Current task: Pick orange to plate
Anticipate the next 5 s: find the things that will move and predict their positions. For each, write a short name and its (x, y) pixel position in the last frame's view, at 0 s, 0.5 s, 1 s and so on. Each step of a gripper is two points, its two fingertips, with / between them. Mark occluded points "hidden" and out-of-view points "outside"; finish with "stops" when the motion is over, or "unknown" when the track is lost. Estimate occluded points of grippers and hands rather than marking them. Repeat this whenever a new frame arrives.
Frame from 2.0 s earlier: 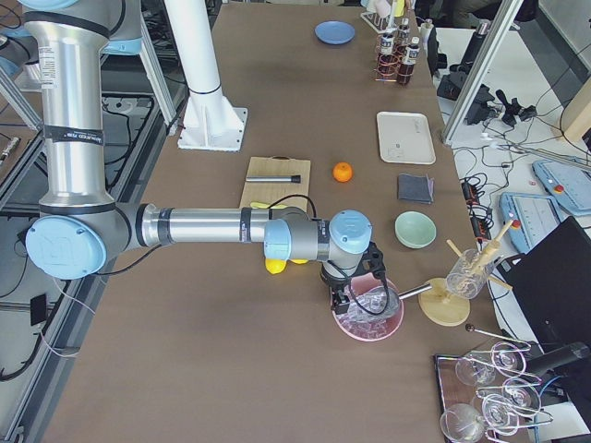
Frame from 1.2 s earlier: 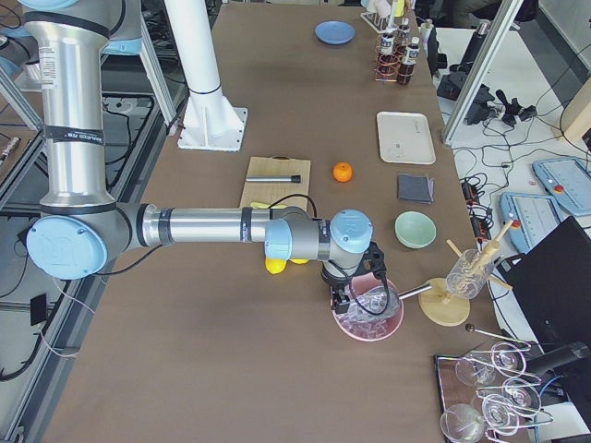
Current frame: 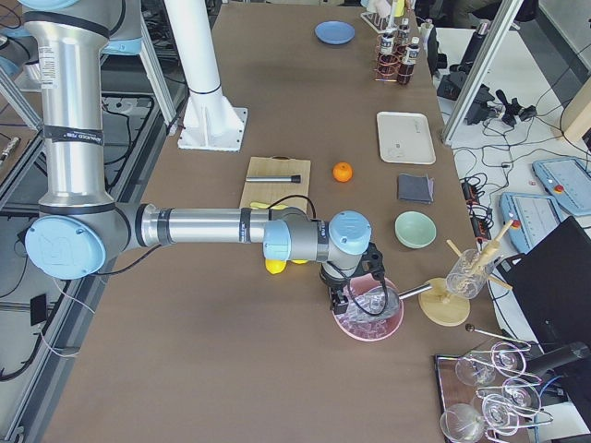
robot's left gripper: outside/(324, 2) outside/(324, 2) outside/(324, 2) outside/(323, 3) (333, 1)/(330, 7) (338, 6)/(335, 13) (335, 11)/(334, 19) (335, 16)/(333, 24) (333, 19)/(332, 26) (332, 23)/(332, 26) (337, 25)/(337, 26)
robot's right gripper: (325, 276)/(334, 306) (325, 275)/(334, 306) (325, 276)/(334, 306) (326, 276)/(335, 307) (325, 276)/(335, 306) (328, 272)/(338, 302) (328, 270)/(338, 300) (326, 269)/(337, 298) (328, 267)/(339, 296) (328, 266)/(339, 294) (329, 260)/(340, 289)

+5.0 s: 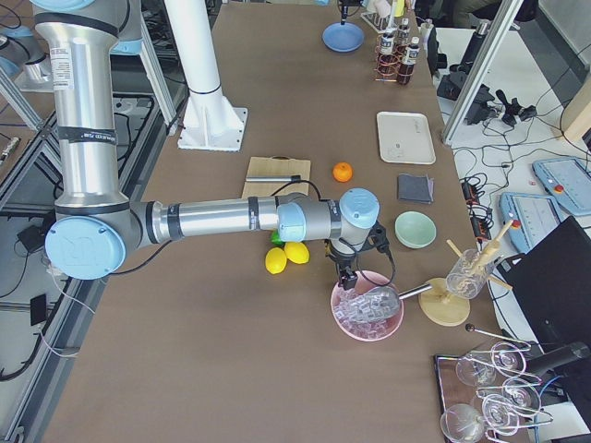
orange: (343, 172) (343, 172) (343, 172) (343, 172) (343, 172) (343, 172) (343, 172) (342, 171) (342, 169) (332, 148) (318, 128)
blue plate: (343, 37) (338, 58) (333, 79) (328, 100) (312, 121) (310, 125) (308, 127) stops
robot's left gripper: (338, 25)/(338, 25) (345, 30)/(345, 30) (332, 56)/(332, 56) (315, 89)/(315, 90) (305, 107)/(305, 107) (300, 111)/(300, 111) (297, 111)/(298, 112) (297, 111)/(298, 112) (295, 107)/(300, 113) (307, 89)/(312, 94) (323, 67)/(327, 74)
robot's right gripper: (329, 259)/(341, 287) (331, 228)/(343, 255) (338, 194)/(348, 218) (339, 163)/(347, 184) (331, 152)/(337, 170) (333, 155)/(339, 172) (339, 160)/(345, 177) (338, 162)/(344, 177) (338, 162)/(343, 175) (333, 138)/(337, 151) (309, 115)/(311, 128)

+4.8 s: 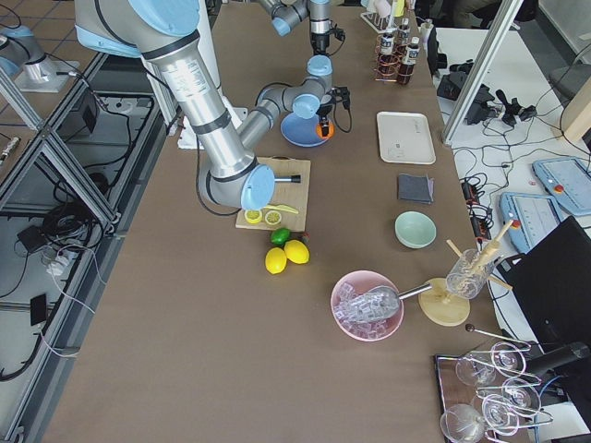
orange: (324, 130) (311, 125) (303, 123) stops
robot's left gripper: (317, 75)/(322, 80) (326, 64)/(330, 71) (326, 62)/(331, 69) (326, 62)/(330, 69) (327, 61)/(331, 68) (336, 38)/(338, 46) (329, 6)/(326, 13) outside outside stops
robot's right gripper: (322, 123)/(325, 136) (301, 114)/(303, 126) (302, 116)/(304, 128) (303, 119)/(304, 130) (306, 117)/(308, 131) (330, 125)/(334, 142) (345, 186)/(354, 208) (330, 256)/(343, 285) (308, 294)/(316, 328) (303, 299)/(311, 333) (304, 297)/(312, 331)

